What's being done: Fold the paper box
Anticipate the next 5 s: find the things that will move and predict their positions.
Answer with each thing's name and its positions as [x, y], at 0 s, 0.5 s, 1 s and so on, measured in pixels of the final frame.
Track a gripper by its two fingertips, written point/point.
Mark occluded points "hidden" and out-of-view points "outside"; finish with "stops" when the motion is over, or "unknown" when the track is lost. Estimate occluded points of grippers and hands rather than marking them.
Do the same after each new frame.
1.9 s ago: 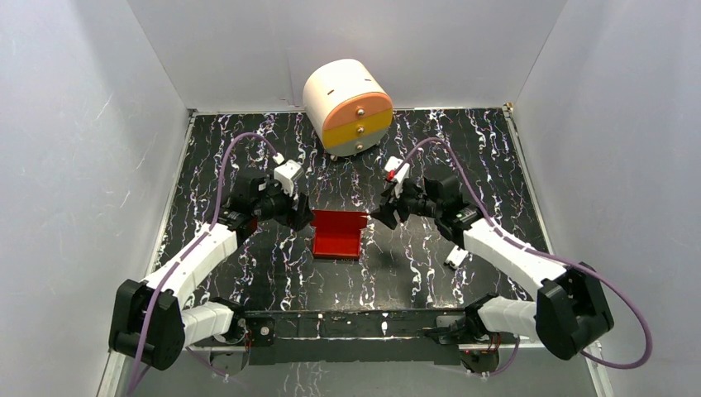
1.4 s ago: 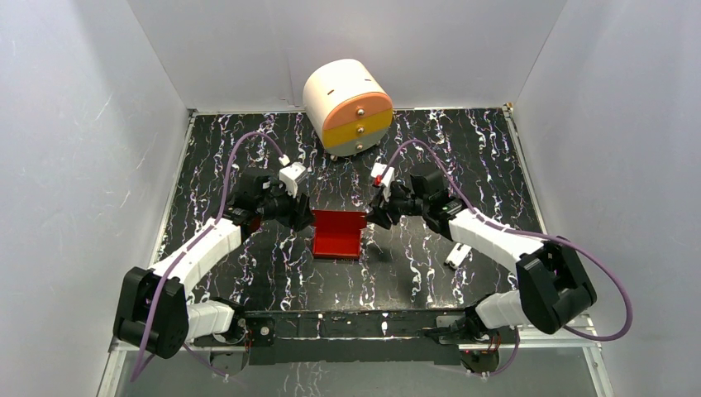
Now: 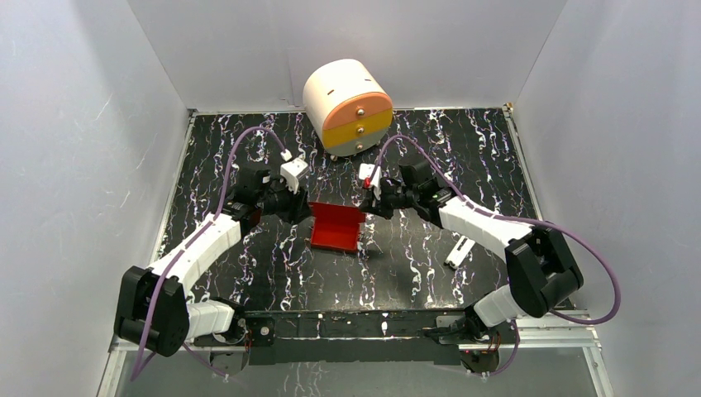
robot's left gripper: [306, 205]/[312, 211] [303, 202]/[309, 212] [311, 203]/[313, 207] [313, 207]/[314, 208] [314, 208]/[314, 208] [314, 207]/[314, 207] [315, 208]/[315, 208] [316, 211]/[316, 211] [316, 210]/[316, 210] [319, 205]/[319, 205] [319, 199]/[319, 199]
robot's right gripper: [359, 208]/[359, 208] [358, 209]/[358, 209] [358, 210]/[358, 209] [358, 210]/[358, 210] [360, 208]/[361, 202] [361, 206]/[364, 193] [363, 201]/[367, 187] [360, 200]/[362, 188] [361, 196]/[361, 196] stops

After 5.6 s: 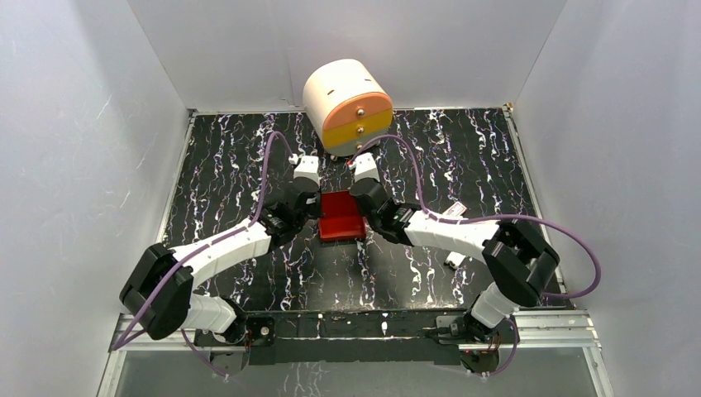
red paper box: [341, 215] [337, 216] [334, 217] [334, 217] [334, 217] [334, 217] [334, 215] [333, 212] [332, 208] [331, 203] [333, 201]
robot's left gripper: [320, 199]/[320, 199] [318, 198]/[319, 198] [310, 199]/[322, 202] [290, 198]/[303, 204] [296, 208]/[305, 215] [303, 210]/[309, 216] [310, 210]/[312, 212] [312, 211]/[312, 211] [310, 197]/[310, 197] [313, 194]/[313, 194] [315, 193]/[315, 193]
robot's right gripper: [364, 194]/[364, 194] [363, 195]/[364, 194] [352, 202]/[363, 193] [367, 196]/[377, 182] [360, 213]/[365, 197] [358, 209]/[361, 195] [355, 201]/[355, 197] [355, 199]/[355, 199] [352, 190]/[352, 189] [353, 187]/[354, 186] [354, 183]/[354, 183]

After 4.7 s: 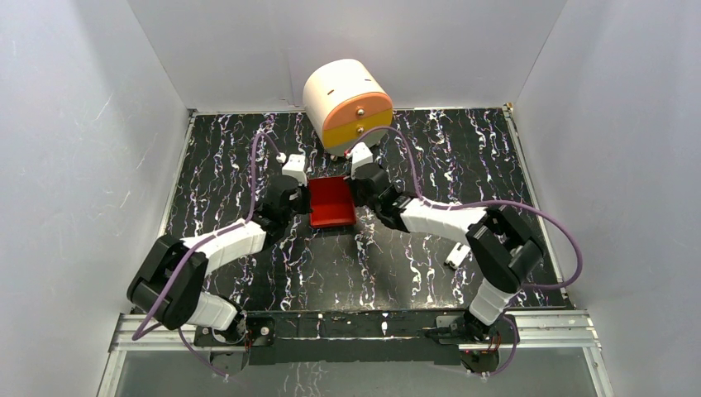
red paper box: [331, 202] [333, 202] [334, 205] [335, 209] [336, 216] [342, 223] [372, 223] [380, 229] stops
robot's left gripper: [312, 193]/[312, 193] [317, 193]/[317, 193] [319, 197]/[319, 197] [321, 200]/[321, 200] [322, 207]/[323, 207] [318, 220]/[320, 220] [321, 220]/[323, 219] [317, 218]/[326, 217] [321, 220]/[337, 224] [335, 216]/[348, 223] [349, 206]/[357, 214]
robot's right gripper: [352, 187]/[352, 187] [355, 183]/[356, 183] [357, 189]/[358, 189] [359, 193]/[360, 194] [361, 203]/[363, 204] [361, 218]/[363, 219] [364, 226]/[367, 226] [363, 227]/[371, 227] [364, 232]/[385, 223] [402, 224]/[419, 215] [400, 217]/[410, 210]

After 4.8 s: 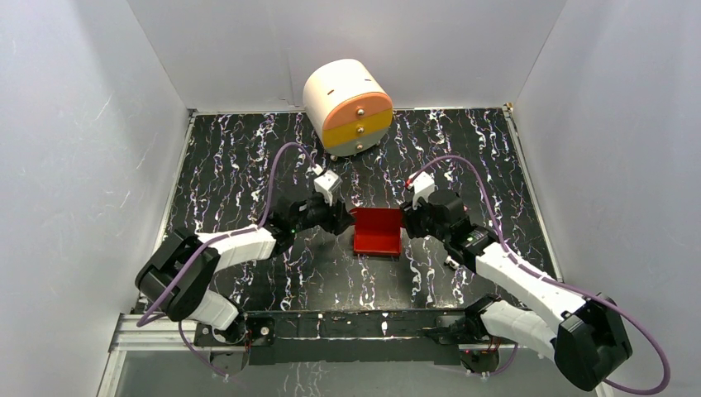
red paper box: [377, 231] [377, 231] [377, 229] [375, 224] [363, 206] [356, 202] [355, 205] [355, 208] stops
robot's left gripper: [346, 209]/[356, 218] [353, 209]/[359, 217] [356, 214]/[358, 217] [356, 208]/[356, 208] [345, 192]/[345, 192] [339, 189]/[340, 189] [340, 192]/[340, 192] [342, 194]/[342, 194] [341, 201]/[341, 201] [340, 216]/[341, 216] [326, 219]/[339, 219]
robot's right gripper: [401, 220]/[414, 212] [399, 219]/[406, 214] [404, 220]/[404, 219] [401, 214]/[401, 214] [386, 196]/[386, 196] [379, 193]/[379, 193] [378, 195]/[379, 195] [379, 199]/[380, 199] [379, 205]/[380, 205] [378, 214]/[379, 214] [378, 218]/[379, 218]

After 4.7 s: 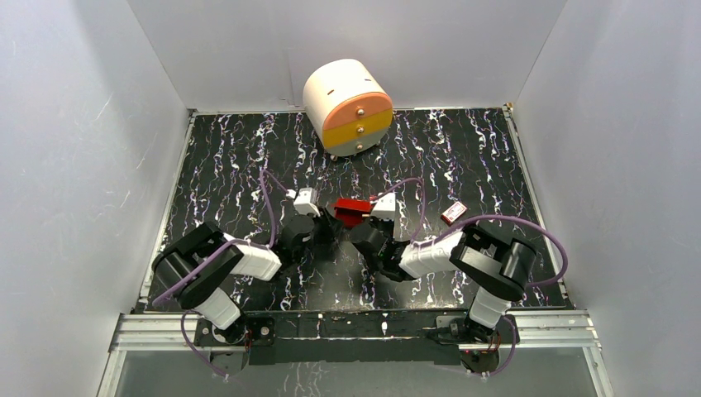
robot's left gripper: [338, 221]/[343, 221] [318, 210]/[335, 208] [324, 199]/[340, 196] [330, 211]/[344, 209] [332, 211]/[345, 209] [335, 209]/[344, 208] [337, 209]/[342, 208] [337, 209]/[342, 209] [338, 213]/[342, 213] [339, 218]/[343, 217] [333, 231]/[339, 229]
robot's right gripper: [378, 216]/[379, 216] [378, 218]/[379, 218] [377, 219]/[379, 220] [374, 221]/[379, 221] [368, 226]/[389, 225] [364, 229]/[390, 225] [376, 210]/[395, 212] [371, 215]/[385, 217] stops

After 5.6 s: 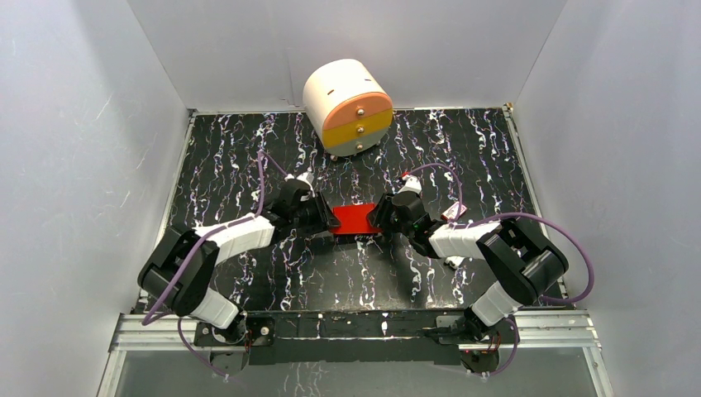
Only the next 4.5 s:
red paper box: [355, 219] [354, 220] [354, 220] [354, 224] [353, 226] [351, 235] [350, 237] stops
robot's left gripper: [334, 226]/[340, 224] [340, 226]/[343, 225] [332, 222]/[339, 219] [329, 229]/[336, 227] [334, 229]/[336, 228] [327, 238]/[331, 237] [318, 235]/[328, 233] [322, 215]/[333, 212] [322, 220]/[333, 219] [326, 218]/[336, 218]
robot's right gripper: [368, 215]/[379, 217] [369, 215]/[380, 217] [367, 216]/[379, 218] [368, 218]/[379, 219] [369, 220]/[378, 221] [370, 233]/[378, 233] [374, 237]/[390, 233] [353, 234]/[366, 213] [351, 248]/[354, 227] [346, 250]/[348, 230]

